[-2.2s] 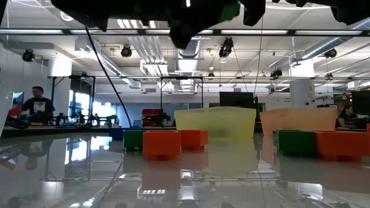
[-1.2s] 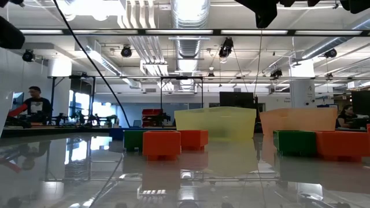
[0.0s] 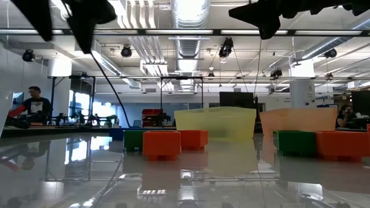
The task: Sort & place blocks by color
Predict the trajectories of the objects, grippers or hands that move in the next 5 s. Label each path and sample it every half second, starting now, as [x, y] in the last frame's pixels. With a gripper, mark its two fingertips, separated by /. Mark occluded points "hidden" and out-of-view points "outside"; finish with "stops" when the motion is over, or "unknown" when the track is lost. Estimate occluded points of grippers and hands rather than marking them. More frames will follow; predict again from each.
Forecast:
blue block: [121, 134] [121, 134] [121, 134] [121, 134] [125, 128] [146, 86] [191, 9] [198, 7] [204, 8] stops
robot's left gripper: [90, 56]/[60, 45] [134, 91]/[119, 90] [134, 118]/[121, 121] [134, 131]/[120, 135] [128, 139]/[120, 141] [160, 82]/[156, 82] outside outside [213, 0]/outside [208, 11]/[210, 7] outside
robot's right gripper: outside/[229, 12] outside/[230, 13] outside/[231, 16] outside/[231, 16] [237, 2]/[232, 20] [235, 25]/[229, 38] [216, 7]/[212, 20] outside/[211, 6] outside/[212, 7] outside/[219, 2] outside

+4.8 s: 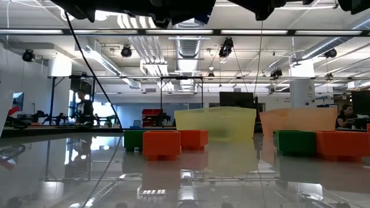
blue block: [203, 13] [204, 5] [204, 1] [209, 4] [218, 20] [226, 49] [224, 77] [223, 103] [220, 118] [217, 131] [217, 131]
robot's left gripper: [209, 7]/[211, 2] outside outside outside [193, 21]/[196, 18] [164, 12]/[167, 11] [152, 12]/[156, 9] [150, 14]/[153, 12] stops
robot's right gripper: outside outside outside outside [209, 3]/[210, 8] [214, 41]/[218, 43] [211, 64]/[215, 67] [208, 102]/[213, 103] [206, 109]/[213, 109] [198, 98]/[206, 99] [170, 81]/[179, 85]

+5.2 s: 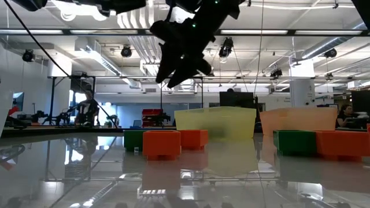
blue block: [145, 135] [145, 135] [145, 135] [145, 135] [145, 135] [146, 111] [179, 79] [196, 92] [205, 113] stops
robot's left gripper: [143, 2]/outside outside outside stops
robot's right gripper: [158, 81]/[168, 86] [140, 107]/[151, 110] [142, 124]/[154, 123] [142, 132]/[154, 129] [142, 132]/[149, 130] [141, 109]/[148, 109] [175, 75]/[179, 75] [205, 92]/[208, 90] [201, 109]/[205, 108] stops

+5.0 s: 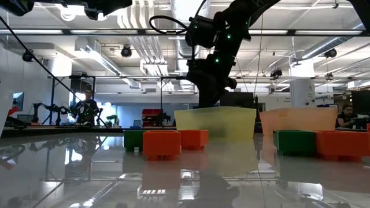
blue block: [204, 113] [208, 126] stops
green block: [144, 140] [144, 140] [144, 140] [144, 140] [144, 140] [144, 140] [145, 140] [147, 139] [153, 135] hidden hidden
robot's left gripper: [130, 0]/outside [130, 0]/outside [137, 10]/outside [161, 29]/[163, 14] [171, 69]/[170, 61] [159, 112]/[152, 107] [150, 139]/[145, 140] [143, 145]/[140, 149] [150, 126]/[148, 127] outside outside
robot's right gripper: [200, 109]/[205, 109] [200, 107]/[207, 106] [219, 67]/[223, 71] [265, 62]/[258, 71] [278, 65]/[268, 71] [279, 64]/[268, 70] [280, 62]/[269, 68] [274, 61]/[265, 67] [259, 57]/[250, 65] outside/[225, 3] outside

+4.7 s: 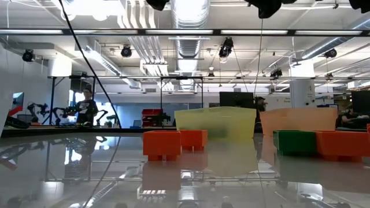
green block: hidden hidden hidden hidden hidden hidden [283, 98] [282, 107] [282, 109] hidden hidden
robot's left gripper: outside outside outside outside outside [200, 24]/[208, 15] stops
robot's right gripper: outside outside outside outside outside [246, 66]/[250, 64] [276, 98]/[282, 96] [275, 105]/[285, 102] [274, 94]/[284, 92] [275, 89]/[283, 88] [281, 107]/[282, 107]

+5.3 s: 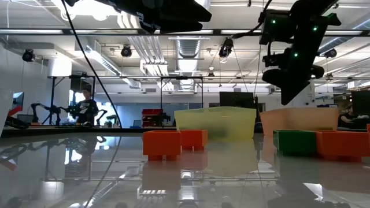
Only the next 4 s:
robot's left gripper: [200, 27]/[208, 18] [198, 31]/[206, 22] [192, 45]/[199, 36] [192, 45]/[200, 36] [192, 45]/[199, 36] [192, 45]/[199, 36] [192, 44]/[199, 36] [100, 43]/[76, 17] outside
robot's right gripper: [283, 104]/[283, 104] [278, 82]/[278, 82] [294, 45]/[294, 45] [349, 96]/[349, 96] outside/[366, 82] outside outside [331, 45]/[329, 51] [302, 26]/[300, 37]

